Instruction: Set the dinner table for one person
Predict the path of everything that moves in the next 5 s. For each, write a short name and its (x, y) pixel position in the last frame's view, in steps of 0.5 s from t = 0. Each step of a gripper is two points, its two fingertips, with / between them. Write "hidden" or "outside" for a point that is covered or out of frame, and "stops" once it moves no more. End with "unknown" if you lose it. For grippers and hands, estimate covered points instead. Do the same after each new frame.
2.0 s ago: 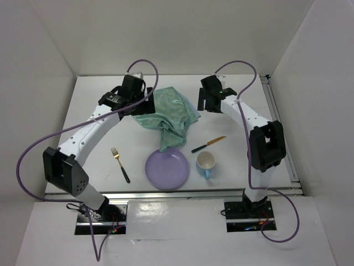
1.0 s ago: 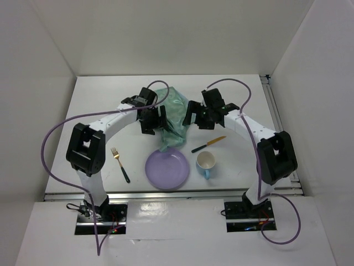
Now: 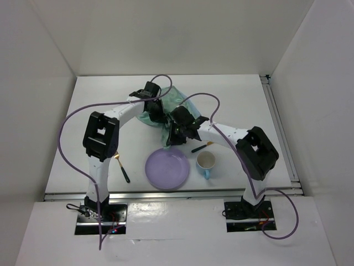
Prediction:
green patterned cloth placemat: (168, 114) (168, 103) (174, 99) (173, 117) (173, 120) (173, 120) (174, 120) (176, 118) (176, 108) (182, 86) (180, 94)
robot's left gripper: (166, 122)/(166, 122) (149, 95)/(149, 95) (134, 95)/(135, 95) (125, 113)/(127, 112) (122, 160)/(131, 154) (123, 159)/(132, 153) (125, 159)/(134, 154) (133, 139)/(133, 139) (133, 113)/(133, 113) (113, 80)/(113, 80) (108, 67)/(108, 67)
robot's right gripper: (167, 144)/(168, 144) (191, 118)/(191, 118) (220, 92)/(221, 92) (226, 104)/(231, 106) (229, 127)/(238, 135) (226, 125)/(235, 135) (225, 128)/(234, 138) (224, 135)/(231, 146) (231, 109)/(231, 109) (247, 63)/(247, 63) (252, 44)/(252, 44)

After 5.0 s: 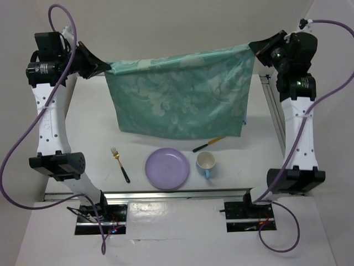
green patterned cloth placemat: (180, 94) (177, 81) (171, 95) (174, 114) (174, 114) (176, 118) stops
robot's left gripper: (108, 67)/(108, 67) (115, 65)/(115, 65) (110, 99)/(113, 97) (103, 115)/(109, 111) (133, 125)/(133, 125) (132, 129)/(132, 129) (134, 130)/(134, 130) (123, 118)/(131, 114) (137, 125)/(145, 123) stops
robot's right gripper: (252, 44)/(252, 44) (238, 45)/(238, 45) (232, 88)/(232, 88) (220, 106)/(233, 115) (208, 106)/(208, 106) (210, 120)/(210, 120) (212, 114)/(216, 116) (214, 120)/(229, 125) (205, 147)/(221, 152) (208, 159)/(218, 162) (212, 163)/(213, 163)

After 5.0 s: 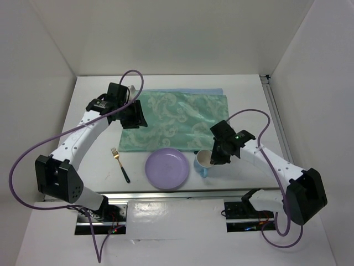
light blue mug: (204, 162) (212, 103) (213, 93) stops
gold fork with dark handle: (121, 165) (121, 165) (121, 165) (121, 165) (121, 165) (121, 165) (122, 157) (123, 130) (139, 116) (143, 121) (145, 123)
robot's left gripper: (139, 127)/(147, 125) (138, 123)/(146, 121) (137, 124)/(145, 122) (136, 127)/(145, 125) (125, 144)/(138, 140) (119, 176)/(128, 171) (124, 174)/(126, 172) (116, 147)/(119, 145) (139, 125)/(142, 125) (142, 129)/(145, 129) (137, 130)/(148, 130)
robot's right gripper: (212, 163)/(213, 163) (220, 103)/(221, 103) (220, 96)/(221, 96) (221, 98)/(222, 99) (211, 90)/(226, 97) (220, 78)/(237, 86) (220, 97)/(237, 105) (224, 101)/(242, 108) (225, 126)/(242, 134) (208, 147)/(224, 154) (180, 165)/(197, 168)

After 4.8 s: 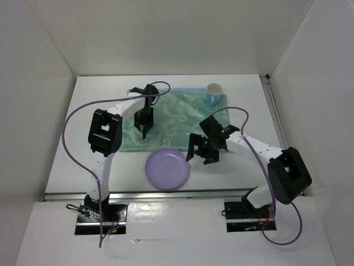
purple plate: (167, 168) (164, 169) (168, 132) (170, 118) stops
gold knife with dark handle: (212, 147) (212, 147) (212, 147) (212, 147) (212, 147) (212, 147) (212, 147) (212, 147) (208, 144) (203, 141) (203, 142)
robot's left gripper: (139, 130)/(147, 130) (133, 115)/(145, 114) (126, 102)/(139, 99) (126, 111)/(139, 108) (126, 112)/(138, 109) stops
robot's right gripper: (187, 160)/(204, 163) (182, 171)/(184, 172) (188, 136)/(189, 136) (185, 122)/(186, 123) (189, 120)/(197, 124) (199, 159)/(199, 159) (209, 158)/(209, 159) (210, 149)/(212, 151) (203, 145)/(209, 150) (195, 141)/(202, 145) (197, 141)/(207, 148)

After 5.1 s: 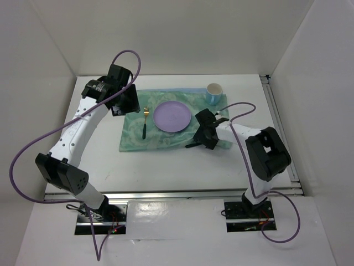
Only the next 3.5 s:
gold knife with dark handle: (203, 142) (206, 147) (209, 156) (208, 150) (204, 133) (205, 124) (208, 119) (210, 122)
robot's right gripper: (197, 141)/(206, 147) (203, 149)/(208, 151) (208, 163)/(215, 165) (207, 174)/(208, 174) (203, 148)/(206, 149) (209, 118)/(211, 118) (209, 121)/(211, 121) (209, 128)/(211, 128)

